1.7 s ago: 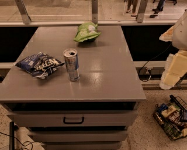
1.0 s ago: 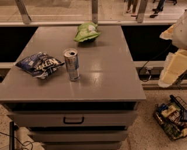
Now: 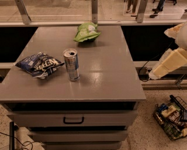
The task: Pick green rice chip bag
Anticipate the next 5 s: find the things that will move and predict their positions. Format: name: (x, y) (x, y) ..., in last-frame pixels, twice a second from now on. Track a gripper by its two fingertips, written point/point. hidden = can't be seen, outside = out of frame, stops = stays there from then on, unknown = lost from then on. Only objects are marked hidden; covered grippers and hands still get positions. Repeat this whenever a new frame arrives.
robot gripper: (150, 76)/(165, 33) (145, 73)/(163, 31) (141, 69)/(164, 29) (137, 63)/(166, 27) (133, 53)/(165, 24) (127, 48)/(156, 24) (117, 43)/(143, 22) (109, 40)/(132, 19) (105, 42)/(127, 19) (100, 44)/(118, 18) (94, 46)/(110, 17)

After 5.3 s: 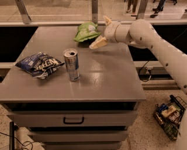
robot gripper: (90, 47)/(104, 16) (85, 45)/(97, 15) (80, 40)/(90, 17) (83, 35)/(86, 25) (85, 40)/(91, 20) (87, 46)/(96, 14) (87, 47)/(97, 12) (84, 46)/(96, 12) (82, 45)/(94, 11) (82, 43)/(92, 14) (82, 37)/(88, 22)

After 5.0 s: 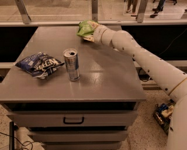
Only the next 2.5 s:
green rice chip bag: (88, 30) (89, 28) (89, 27) (88, 21) (88, 15) (88, 11)
robot gripper: (82, 37)/(88, 22) (84, 33)/(86, 26) (85, 31)/(86, 26) (84, 22)/(86, 17) (83, 12)/(85, 8) (83, 6)/(85, 1)

